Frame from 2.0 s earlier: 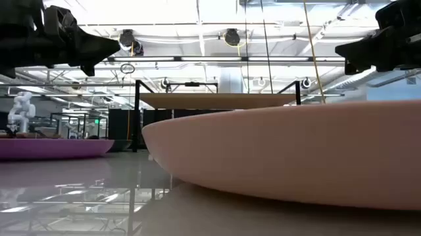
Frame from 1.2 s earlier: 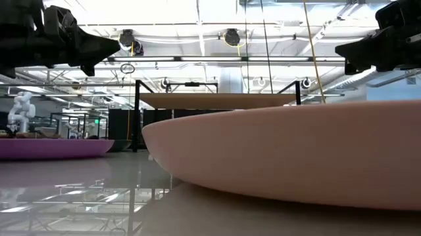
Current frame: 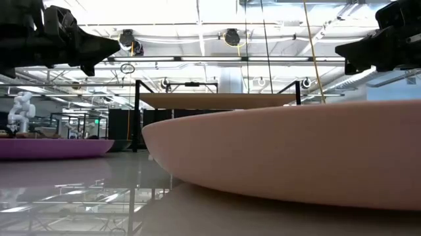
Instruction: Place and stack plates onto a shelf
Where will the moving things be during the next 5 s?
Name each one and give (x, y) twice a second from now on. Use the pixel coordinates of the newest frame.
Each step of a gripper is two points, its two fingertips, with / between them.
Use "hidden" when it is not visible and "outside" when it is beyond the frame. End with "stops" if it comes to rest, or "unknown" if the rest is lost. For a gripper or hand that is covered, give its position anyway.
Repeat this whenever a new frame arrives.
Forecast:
robot's right gripper: (337, 55)/(337, 55) (337, 55)/(337, 55) (335, 27)/(335, 27) (327, 28)/(327, 28) (321, 28)/(321, 28) (291, 62)/(292, 62) (312, 58)/(314, 58) (350, 107)/(350, 105) (348, 132)/(350, 131) (320, 126)/(325, 127) (315, 124)/(321, 125)

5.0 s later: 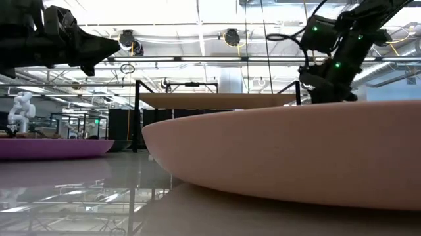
magenta plate: hidden hidden hidden hidden hidden (318, 90) (286, 87) (253, 84) (247, 85) stops
robot's right gripper: (315, 124)/(321, 125) (329, 142)/(336, 141) (338, 153)/(342, 152) (321, 137)/(321, 137) (315, 105)/(315, 105) (294, 43)/(294, 43) (254, 34)/(254, 34) (240, 73)/(240, 73) (240, 80)/(240, 80) (238, 79)/(239, 79) (226, 49)/(228, 52)

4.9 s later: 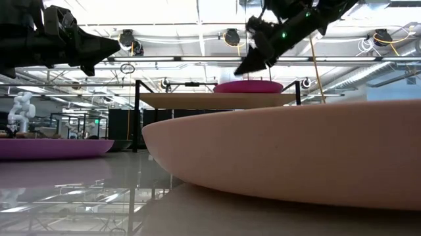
purple plate: (45, 149) (45, 149) (45, 149) (45, 149) (45, 149) (45, 149) (45, 149) (45, 149) (45, 149) (49, 148) (78, 134)
robot's left gripper: (121, 47)/(119, 44) (121, 47)/(119, 44) (121, 47)/(119, 44) (120, 46)/(119, 42) (122, 38)/(120, 35) (105, 106)/(102, 105) (104, 139)/(98, 140) (107, 129)/(101, 130) (113, 138)/(97, 141) (107, 149)/(101, 150) (120, 120)/(119, 120)
robot's right gripper: (234, 71)/(237, 73) outside outside/(223, 3) (224, 1)/(223, 8) outside/(223, 7) outside/(222, 4) outside/(223, 5) (225, 1)/(223, 9) (225, 1)/(223, 9) (225, 2)/(224, 10) outside/(227, 1)

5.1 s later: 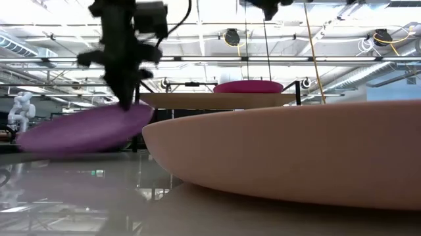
purple plate: (86, 130) (191, 33) (228, 51) (241, 61) (242, 73) (243, 78) (244, 83) stops
robot's left gripper: (127, 106)/(127, 106) (184, 34)/(184, 34) (214, 51)/(214, 51) (223, 61)/(223, 60) (224, 61)/(225, 59) (218, 33)/(220, 28) outside outside (133, 13)/(130, 6) (133, 15)/(130, 8) (132, 19)/(129, 12)
robot's right gripper: outside outside outside outside outside outside outside (255, 12)/(254, 17) (311, 69)/(309, 76) (347, 114)/(348, 118) (358, 147)/(358, 147)

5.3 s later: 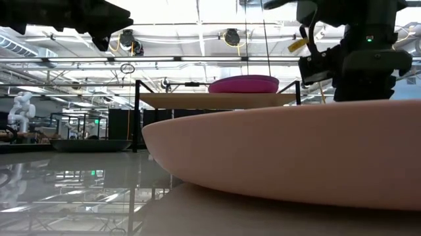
beige plate: hidden hidden hidden (253, 32) (253, 56) (253, 76) (251, 80) stops
robot's left gripper: (132, 21)/(129, 15) (132, 21)/(129, 15) (133, 16)/(129, 9) (133, 16)/(129, 10) (133, 16)/(129, 10) (133, 16)/(129, 10) (133, 16)/(129, 10) (124, 67)/(125, 65) (102, 116)/(104, 117) (96, 138)/(97, 141) (94, 148)/(96, 154)
robot's right gripper: (353, 142)/(352, 142) (330, 82)/(330, 82) outside (241, 22)/(241, 22) (247, 70)/(247, 70) (246, 69)/(246, 69) (245, 68)/(247, 69) (245, 2)/(248, 7) outside outside outside

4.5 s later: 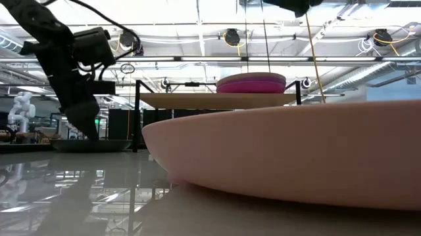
dark green plate: (91, 146) (90, 146) (85, 144) (84, 90) (163, 39) (230, 35) (247, 67) (248, 71) (249, 76) stops
robot's left gripper: (96, 138)/(97, 141) (94, 148)/(96, 154) (99, 144)/(99, 144) (103, 84)/(103, 84) (159, 30)/(159, 30) (222, 37)/(222, 37) (240, 64)/(240, 66) (238, 61)/(238, 67) outside outside outside
robot's right gripper: outside outside outside outside outside outside outside outside outside outside/(274, 1) (260, 1)/(261, 9)

